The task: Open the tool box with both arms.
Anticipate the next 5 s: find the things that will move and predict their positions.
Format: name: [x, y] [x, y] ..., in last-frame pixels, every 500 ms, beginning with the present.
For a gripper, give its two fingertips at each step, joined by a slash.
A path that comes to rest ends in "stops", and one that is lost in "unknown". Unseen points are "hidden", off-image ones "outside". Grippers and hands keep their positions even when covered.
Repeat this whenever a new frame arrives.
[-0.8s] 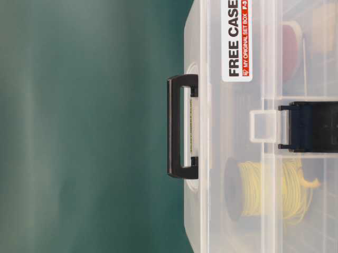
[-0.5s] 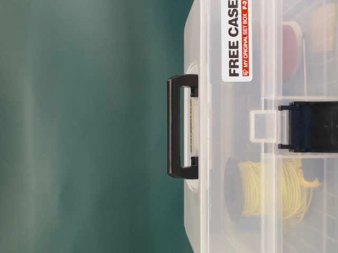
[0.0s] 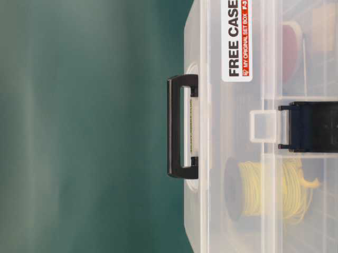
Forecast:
translucent plastic toolbox lid: [227, 126] [227, 126] [227, 126] [227, 126] [222, 126] [193, 126] [187, 126] [175, 126] [166, 126] stops
right gripper: outside outside outside outside outside outside outside outside outside [138, 9]/[132, 8] [140, 16]/[134, 16]

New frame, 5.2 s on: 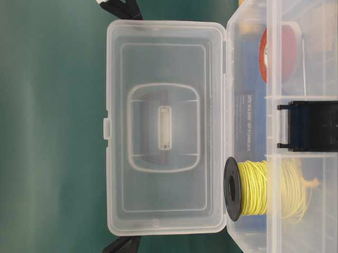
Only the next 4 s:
translucent plastic toolbox lid: [166, 128] [173, 127] [179, 127] [185, 127] stops
right gripper: [142, 21]/[135, 21] [144, 13]/[139, 14] [147, 6]/[142, 8] [148, 0]/[145, 2] [151, 11]/[146, 15] [151, 11]/[144, 16] outside outside outside

